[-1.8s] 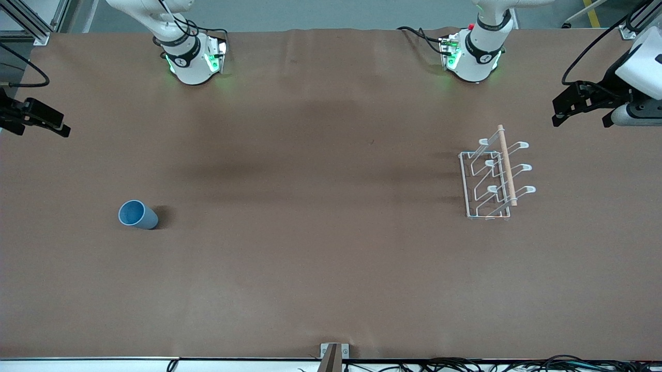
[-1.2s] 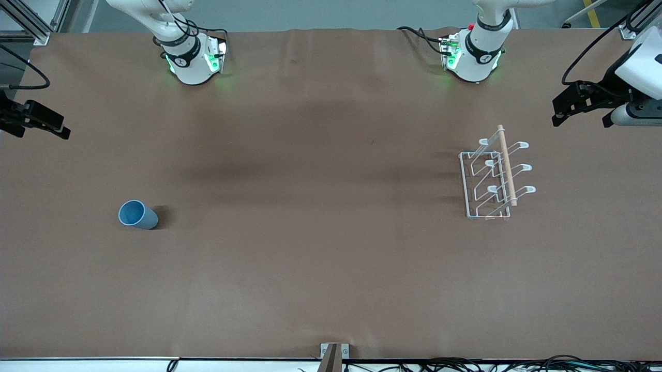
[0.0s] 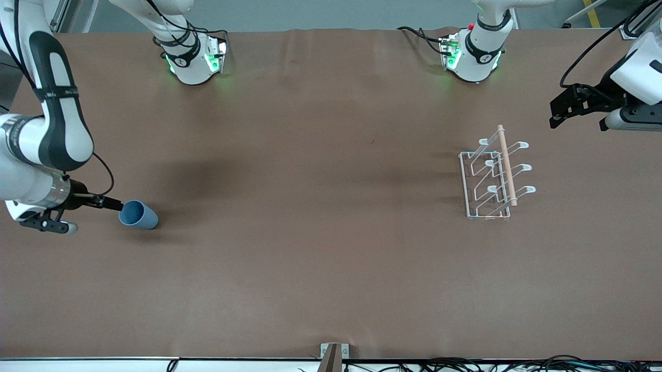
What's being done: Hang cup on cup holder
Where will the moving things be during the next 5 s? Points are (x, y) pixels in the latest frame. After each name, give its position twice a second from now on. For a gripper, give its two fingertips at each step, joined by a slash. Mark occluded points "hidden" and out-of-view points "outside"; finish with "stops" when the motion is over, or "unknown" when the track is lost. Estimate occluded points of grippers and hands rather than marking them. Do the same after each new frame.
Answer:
blue cup: (138, 215) (139, 215) (140, 215) (160, 206) (212, 195) (268, 186) (291, 182) (303, 178) stops
robot's left gripper: (553, 125)/(599, 127) (552, 125)/(598, 127) (548, 125)/(593, 128) (546, 126)/(591, 129) (534, 123)/(577, 128) (439, 100)/(480, 118) (360, 95)/(394, 121) (332, 126)/(356, 158) (314, 133)/(331, 166) (309, 145)/(324, 177) (306, 153)/(320, 184)
robot's right gripper: (90, 201)/(117, 206) (110, 205)/(131, 210) (126, 210)/(128, 211) (133, 201)/(134, 201) (201, 193)/(202, 193) (267, 183)/(268, 183) (287, 179)/(288, 179) (294, 170)/(295, 170) (297, 174)/(297, 174) stops

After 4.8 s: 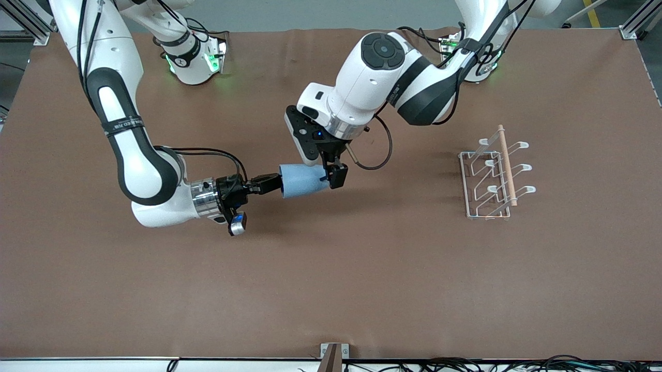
blue cup: (304, 180) (305, 179) (305, 178) (307, 178) (327, 181) (418, 177) (464, 179) (498, 180) (498, 180) (499, 181) (490, 191)
robot's left gripper: (307, 152)/(321, 183) (306, 155)/(319, 186) (307, 161)/(319, 191) (308, 168)/(316, 192) (336, 174)/(343, 197) (430, 165)/(437, 190) (493, 166)/(493, 193) (512, 173)/(510, 200) (511, 173)/(511, 198) (509, 171)/(511, 194) (503, 168)/(509, 195)
robot's right gripper: (296, 176)/(296, 176) (298, 174)/(298, 174) (299, 173)/(299, 173) (299, 173)/(299, 173) (290, 173)/(294, 176) (202, 186)/(222, 183) (108, 183)/(139, 181) (34, 167)/(72, 166) (13, 154)/(55, 155) (14, 134)/(57, 134) (6, 134)/(49, 134)

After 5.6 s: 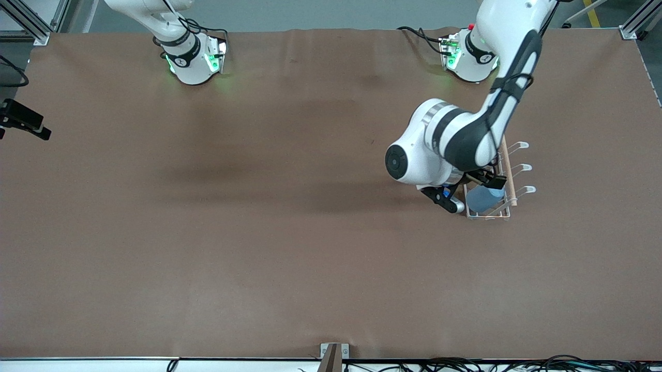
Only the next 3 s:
robot's left gripper: (476, 164)/(503, 178) (475, 159)/(515, 163) (509, 138)/(558, 138) (533, 118)/(584, 116) (558, 115)/(605, 112) (558, 105)/(603, 103) unknown
robot's right gripper: (5, 135)/(47, 136) (2, 135)/(47, 137) (2, 135)/(47, 137) (8, 136)/(53, 137) (19, 133)/(63, 134) (18, 133)/(63, 134) unknown

